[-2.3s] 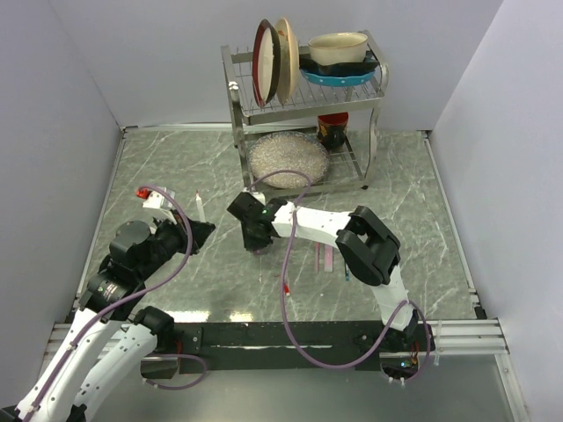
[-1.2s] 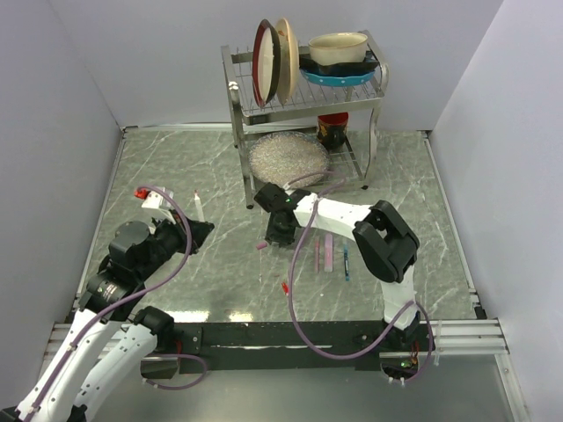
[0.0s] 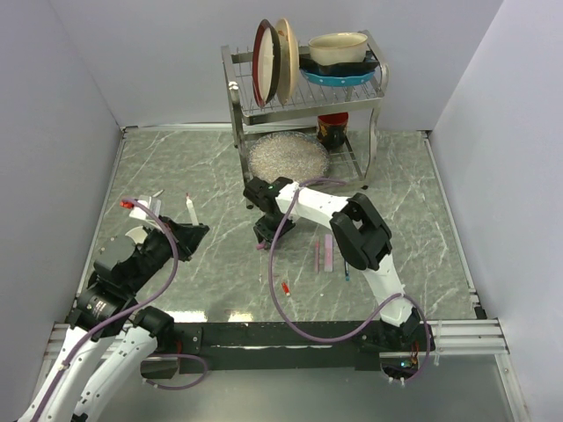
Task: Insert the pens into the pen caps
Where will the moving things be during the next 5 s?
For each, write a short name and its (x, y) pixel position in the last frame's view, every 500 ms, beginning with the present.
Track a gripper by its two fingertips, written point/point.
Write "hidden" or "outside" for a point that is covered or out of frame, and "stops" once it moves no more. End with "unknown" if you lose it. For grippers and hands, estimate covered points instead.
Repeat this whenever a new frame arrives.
white pen with pink tip: (192, 212) (207, 216) (222, 221) (239, 231) (245, 236) stops
pink pen cap: (261, 245) (271, 247) (280, 249) (270, 216) (259, 205) (250, 210) (248, 215) (250, 216) (249, 207) (249, 211) (249, 216)
robot's left gripper: (204, 225)/(206, 225) (202, 225)/(204, 226) (228, 234)/(229, 234) (248, 251)/(249, 251) (252, 256)/(252, 256) stops
robot's right gripper: (263, 243)/(268, 248) (266, 248)/(266, 248) (284, 250)/(284, 250) (273, 206)/(273, 206) (262, 197)/(262, 197) (251, 202)/(251, 202) (249, 209)/(249, 209) (252, 210)/(252, 210) (250, 200)/(250, 200) (250, 203)/(250, 203) (251, 209)/(251, 209)

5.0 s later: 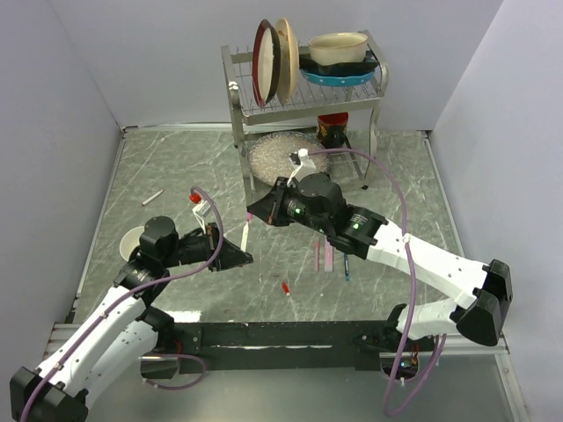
white pen with pink tip: (245, 237) (244, 244) (240, 245) (235, 245) (235, 247) (244, 248) (249, 249) (250, 249) (240, 247) (233, 243) (228, 230)
pink pen cap: (249, 215) (247, 225) (242, 226) (237, 226) (237, 228) (247, 231) (252, 233) (254, 233) (244, 229) (236, 225) (231, 211)
robot's left gripper: (251, 257)/(252, 257) (250, 260)/(251, 261) (247, 258)/(248, 259) (245, 259)/(245, 261) (245, 260)/(245, 262) (250, 263)/(251, 264) (254, 264)/(254, 265) (255, 262)/(255, 263) (244, 260)/(245, 260) (241, 256)/(241, 257) (236, 244)/(236, 245)
robot's right gripper: (251, 208)/(251, 208) (247, 221)/(247, 221) (238, 234)/(248, 232) (229, 212)/(242, 208) (229, 216)/(230, 216) (239, 222)/(240, 222) (245, 226)/(246, 225) (246, 226)/(247, 225) (237, 224)/(238, 224) (226, 218)/(227, 218) (226, 225)/(230, 223)

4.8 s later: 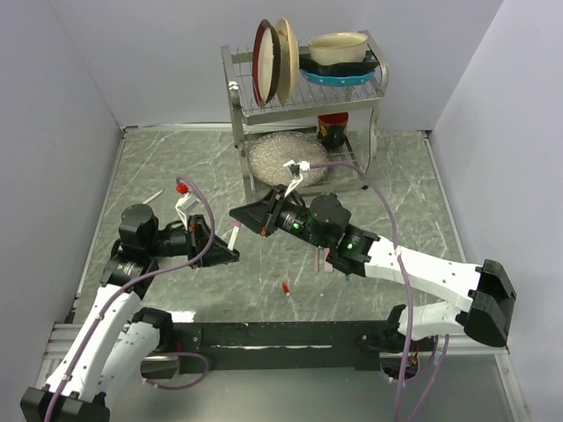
white pen with pink tip: (232, 241) (221, 212) (249, 238) (267, 250) (277, 254) stops
pink pen cap: (238, 223) (221, 191) hidden hidden hidden (271, 236) stops
white pen with red tip: (152, 198) (152, 198) (152, 198) (152, 198) (152, 198) (152, 198) (152, 198) (152, 198) (158, 198) (212, 215) (253, 236)
robot's left gripper: (238, 252)/(238, 253) (230, 226)/(231, 227) (256, 261)/(258, 260) (265, 261)/(271, 258) (239, 215)/(260, 215) (145, 175)/(164, 173) (144, 183)/(160, 184) (144, 195)/(157, 196) (155, 197)/(155, 197) (196, 202)/(197, 202) (262, 246)/(263, 246)
robot's right gripper: (230, 215)/(231, 214) (235, 242)/(248, 238) (279, 241)/(294, 240) (289, 247)/(305, 247) (298, 248)/(313, 248) (320, 247)/(334, 246) (320, 246)/(336, 245) (321, 243)/(337, 241) (322, 242)/(338, 241) (316, 246)/(331, 245) (285, 240)/(299, 241)

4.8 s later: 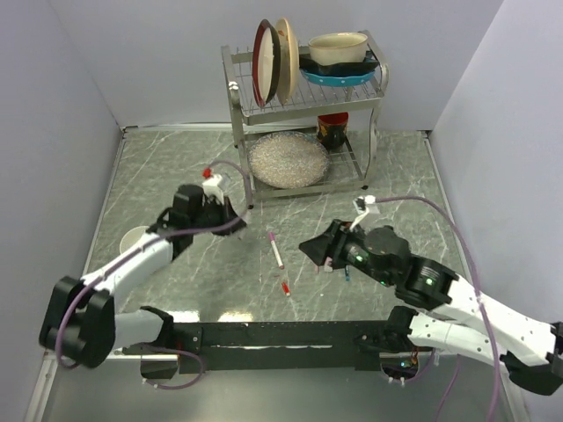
white pen with red tip: (245, 226) (264, 249) (263, 251) (260, 246) (258, 247) (239, 224) (220, 218) stops
robot's left gripper: (243, 223)/(244, 223) (264, 245)/(264, 246) (263, 247)/(264, 248) (263, 250)/(267, 254) (265, 253)/(265, 254) (247, 230)/(248, 230) (225, 224)/(226, 224) (225, 224)/(226, 225) stops
robot's right gripper: (299, 244)/(313, 244) (272, 238)/(285, 241) (264, 235)/(273, 237) (261, 233)/(261, 233) (257, 236)/(262, 236) (281, 253)/(285, 254) (275, 299)/(275, 299) (284, 295)/(284, 295) (303, 282)/(303, 282) (296, 275)/(303, 279) (291, 279)/(297, 284)

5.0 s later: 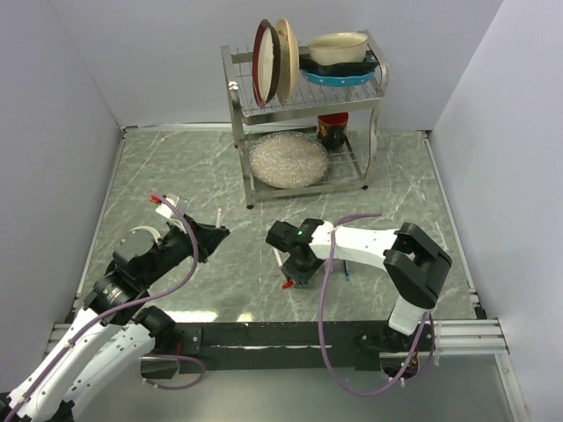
white pen with red tip: (218, 221) (219, 222) (220, 222) (240, 240) (244, 242) (246, 243) (247, 243) (247, 245) (247, 248) (248, 250) (251, 245)
red pen cap: (289, 284) (287, 286) (287, 287) (272, 234) (266, 227) (261, 226) (255, 224) (255, 227) stops
robot's left gripper: (226, 228)/(227, 229) (226, 229)/(228, 230) (228, 231)/(229, 231) (247, 247)/(248, 248) (255, 255)/(255, 256) (255, 256)/(256, 257) (255, 255)/(255, 256) (254, 255)/(254, 256) (253, 256)/(254, 257) (256, 258)/(256, 259) (257, 253)/(258, 253)
robot's right gripper: (291, 280)/(297, 285) (290, 282)/(296, 287) (291, 284)/(291, 284) (275, 229)/(276, 229) (263, 207)/(264, 206) (258, 209)/(258, 209) (256, 216)/(257, 215) (255, 219)/(256, 218) (252, 226)/(252, 225) (254, 231)/(255, 230) (254, 226)/(255, 226)

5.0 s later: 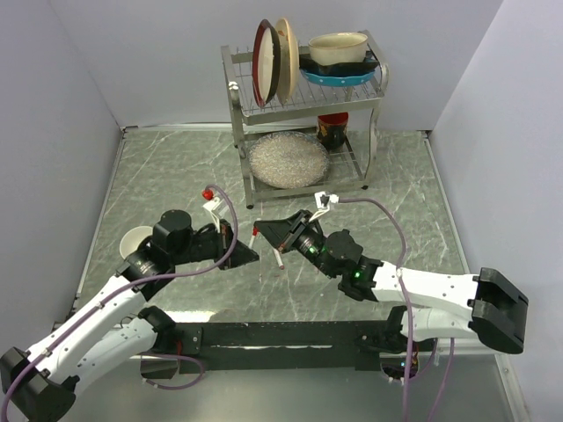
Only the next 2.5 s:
white pen with red tip: (251, 245) (253, 259) (285, 254) (302, 267) (294, 262) (294, 262)
red pen cap: (255, 229) (257, 236) (288, 235) (303, 251) (298, 246) (298, 246)
robot's left gripper: (257, 253)/(258, 253) (253, 234)/(262, 244) (236, 230)/(253, 250) (228, 229)/(247, 248) (222, 226)/(243, 245) (215, 222)/(236, 241)
robot's right gripper: (254, 226)/(255, 226) (256, 231)/(257, 230) (288, 232)/(289, 232) (302, 245)/(306, 246) (300, 225)/(326, 228) (338, 225)/(361, 226)

